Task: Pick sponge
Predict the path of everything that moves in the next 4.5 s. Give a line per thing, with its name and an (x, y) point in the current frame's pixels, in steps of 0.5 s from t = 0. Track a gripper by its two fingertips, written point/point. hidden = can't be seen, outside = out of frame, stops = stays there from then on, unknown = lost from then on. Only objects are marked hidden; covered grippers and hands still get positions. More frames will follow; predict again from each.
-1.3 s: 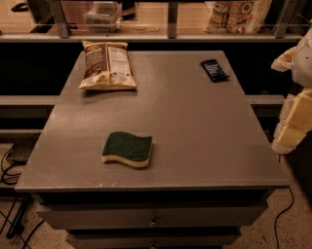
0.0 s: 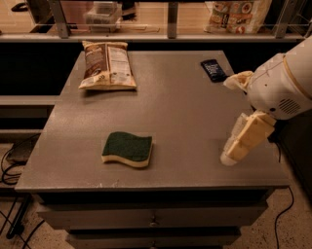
green and yellow sponge: (127, 149) (127, 149) (127, 149) (127, 149) (127, 149) (127, 149) (127, 149) (130, 147) (146, 130) (161, 113)
robot gripper: (226, 161)/(224, 84) (214, 165)/(212, 87) (201, 168)/(200, 89) (166, 181)/(166, 100) (136, 193)/(137, 109) (124, 190)/(127, 116) (112, 188)/(116, 124) (110, 166)/(115, 127) (124, 142)/(127, 111) (138, 125)/(141, 94)

